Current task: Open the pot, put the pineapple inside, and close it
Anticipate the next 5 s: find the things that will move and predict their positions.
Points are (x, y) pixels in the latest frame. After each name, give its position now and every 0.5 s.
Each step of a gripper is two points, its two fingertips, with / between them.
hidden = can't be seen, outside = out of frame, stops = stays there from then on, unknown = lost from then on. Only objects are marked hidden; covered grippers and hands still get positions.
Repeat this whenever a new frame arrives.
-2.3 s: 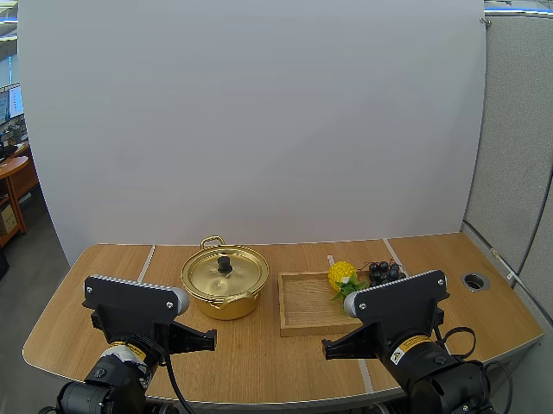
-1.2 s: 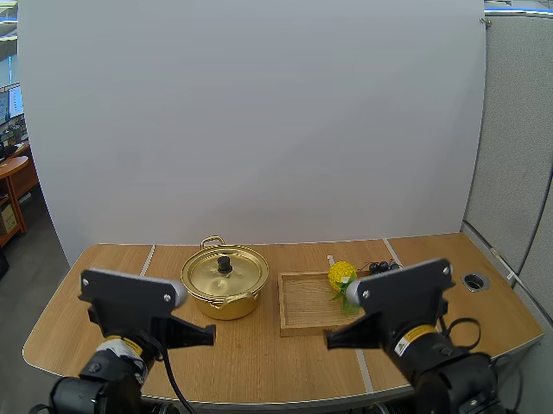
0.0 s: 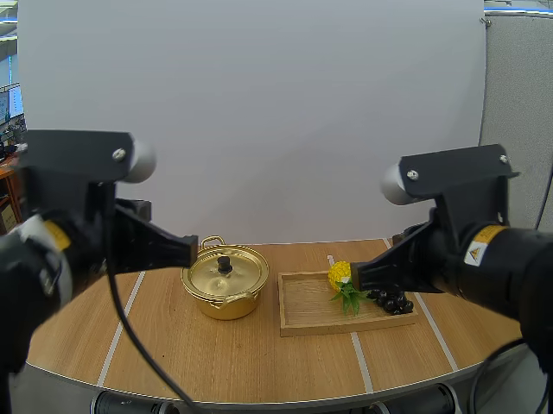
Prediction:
gold pot lid with black knob: (225, 272) (225, 272) (225, 272) (225, 272) (225, 272) (225, 272) (225, 272) (225, 272) (223, 269) (213, 214) (177, 81)
left gripper: (141, 206)/(148, 207) (167, 203)/(177, 205) (193, 200)/(206, 204) (204, 204)/(220, 208) (212, 212)/(232, 217) (212, 239)/(235, 244) (213, 249)/(236, 255) (215, 259)/(234, 264) (217, 259)/(229, 263) (207, 201)/(219, 205) (171, 64)/(186, 68)
right gripper: (395, 238)/(401, 236) (373, 232)/(382, 231) (352, 227)/(364, 225) (350, 225)/(363, 224) (349, 225)/(363, 224) (352, 231)/(365, 229) stops

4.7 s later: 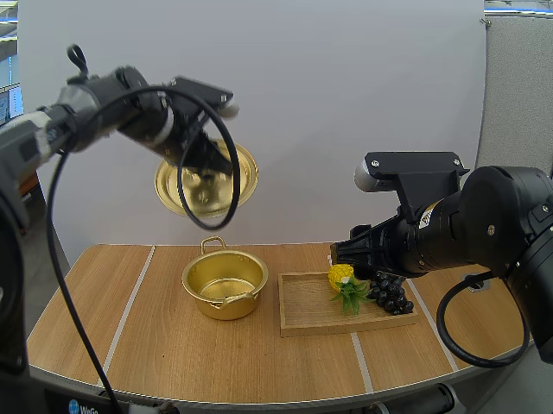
gold pot lid with black knob: (206, 178) (167, 48) hidden hidden hidden hidden hidden hidden hidden hidden hidden
left gripper: (200, 164)/(213, 167) (162, 31)/(176, 35) outside outside outside outside outside outside outside outside outside
right gripper: (353, 231)/(366, 229) (353, 231)/(366, 229) (350, 229)/(365, 228) (340, 220)/(362, 219) (329, 224)/(361, 222) (328, 248)/(361, 245) (326, 263)/(358, 259) (324, 269)/(358, 266) (330, 278)/(362, 273) (330, 283)/(358, 279) (329, 273)/(357, 269)

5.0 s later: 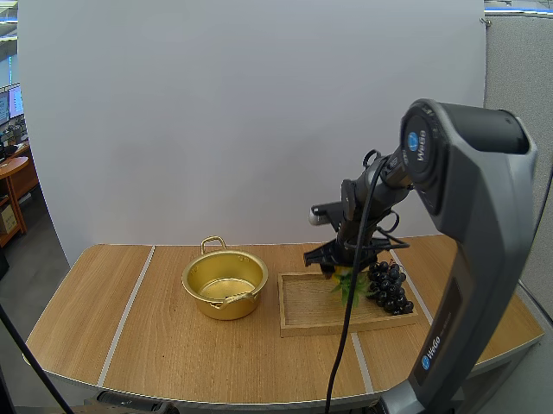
yellow toy pineapple: (348, 275) (303, 234) (242, 241) (228, 259) (226, 271) (226, 279) stops
right gripper: (329, 273)/(357, 269) (284, 229)/(312, 223) (221, 236)/(249, 228) (209, 256)/(236, 247) (207, 269)/(233, 260) (207, 281)/(232, 271) (202, 282)/(237, 269) (200, 233)/(236, 222) (211, 181)/(252, 168) (263, 203)/(306, 190) (314, 225)/(359, 211)

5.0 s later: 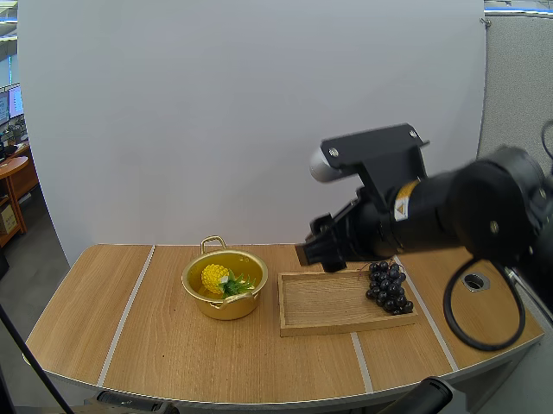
gold pot lid with black knob: hidden hidden hidden hidden hidden (164, 58) (201, 123) (217, 183) (219, 234) (223, 247) (223, 260)
left gripper: outside outside outside outside outside (157, 42)/(171, 46) (195, 110)/(208, 114) (210, 171)/(223, 176) (213, 223)/(226, 227) (217, 237)/(229, 241) (217, 250)/(229, 254)
right gripper: (314, 225)/(359, 211) (338, 268)/(364, 256) (349, 276)/(371, 265) (356, 276)/(378, 265) stops

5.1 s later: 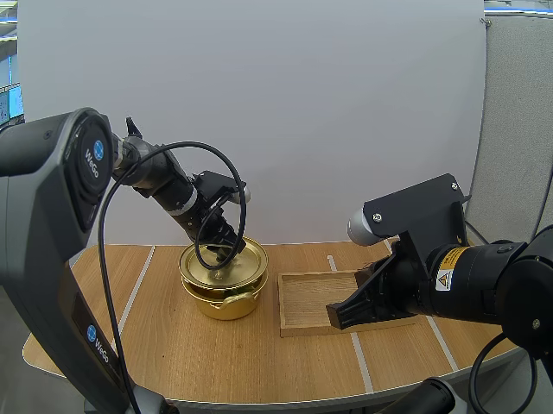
left gripper: (217, 253)/(229, 256) (219, 261)/(231, 265) (214, 260)/(235, 266) (207, 216)/(235, 223) (195, 114)/(227, 122) (162, 81)/(209, 104) (105, 126)/(166, 152) (96, 234)/(152, 246) (109, 197)/(139, 202) (142, 239)/(154, 241) (153, 268)/(160, 269)
right gripper: (358, 276)/(380, 265) (359, 276)/(381, 265) (359, 276)/(381, 265) (359, 276)/(381, 265) (359, 276)/(381, 265) (361, 275)/(382, 265) (370, 271)/(388, 262) (384, 257)/(397, 252) (391, 233)/(400, 231) (377, 254)/(384, 252) (369, 281)/(374, 281)

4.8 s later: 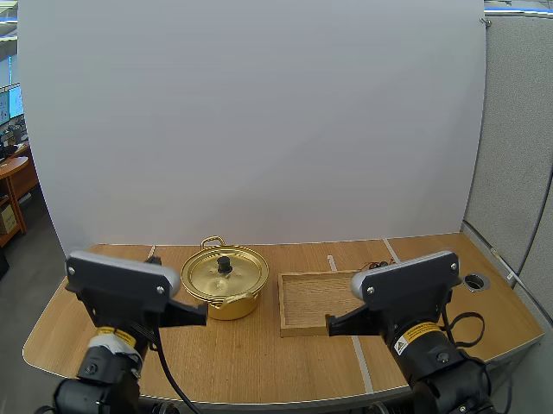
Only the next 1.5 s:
left gripper: (151, 260)/(158, 260) (157, 281)/(162, 282) (160, 290)/(165, 291) (160, 292)/(165, 292)
right gripper: (368, 278)/(373, 277) (370, 287)/(375, 286) (371, 294)/(377, 293) (372, 295)/(377, 294)

